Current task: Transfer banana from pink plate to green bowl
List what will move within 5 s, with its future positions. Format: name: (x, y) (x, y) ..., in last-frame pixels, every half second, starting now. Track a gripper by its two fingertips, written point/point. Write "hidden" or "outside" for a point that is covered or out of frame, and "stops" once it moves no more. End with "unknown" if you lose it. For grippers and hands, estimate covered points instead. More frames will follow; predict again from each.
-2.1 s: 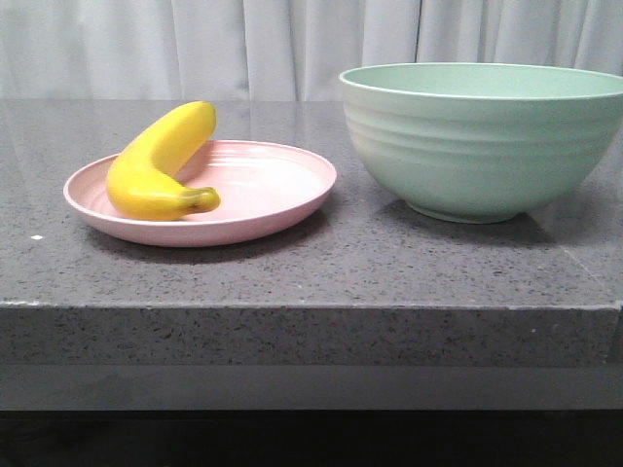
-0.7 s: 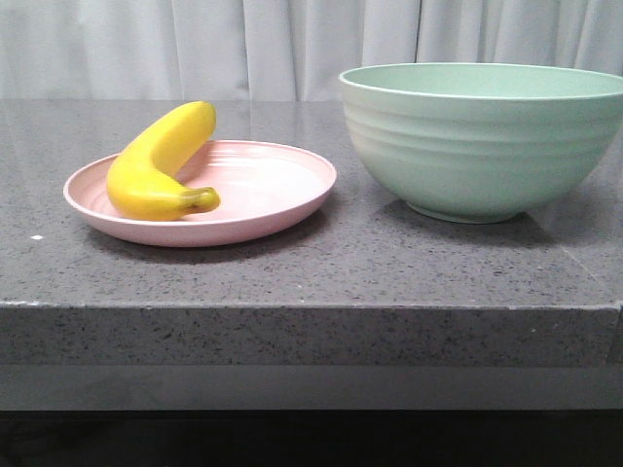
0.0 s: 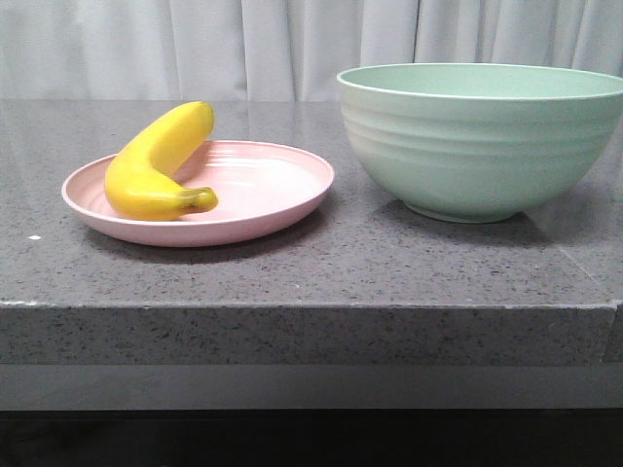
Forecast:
yellow banana: (158, 162) (158, 162) (158, 162) (158, 162) (157, 163) (159, 165) (188, 85) (282, 17) (398, 3) (409, 5) (429, 7)
robot's left gripper: outside outside outside (33, 67)/(109, 65) (96, 172)/(167, 169) (108, 194)/(172, 192) (155, 126)/(188, 123) outside outside stops

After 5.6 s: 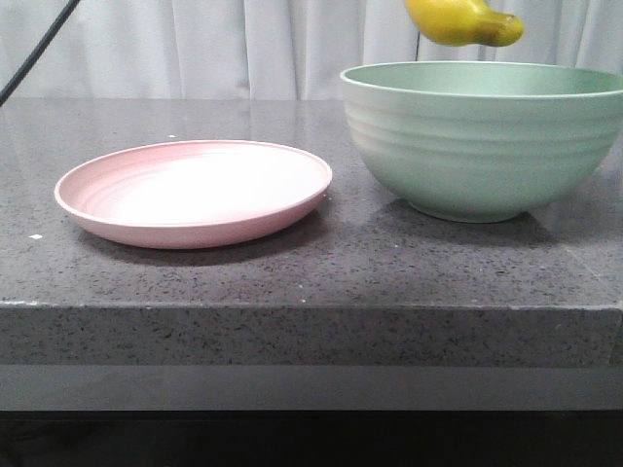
yellow banana: (454, 10) (451, 85) (445, 98) (441, 103) stops
robot's right gripper: outside (433, 4)/(463, 11) (431, 11)/(460, 18) (429, 5)/(463, 14) outside outside outside outside outside outside outside

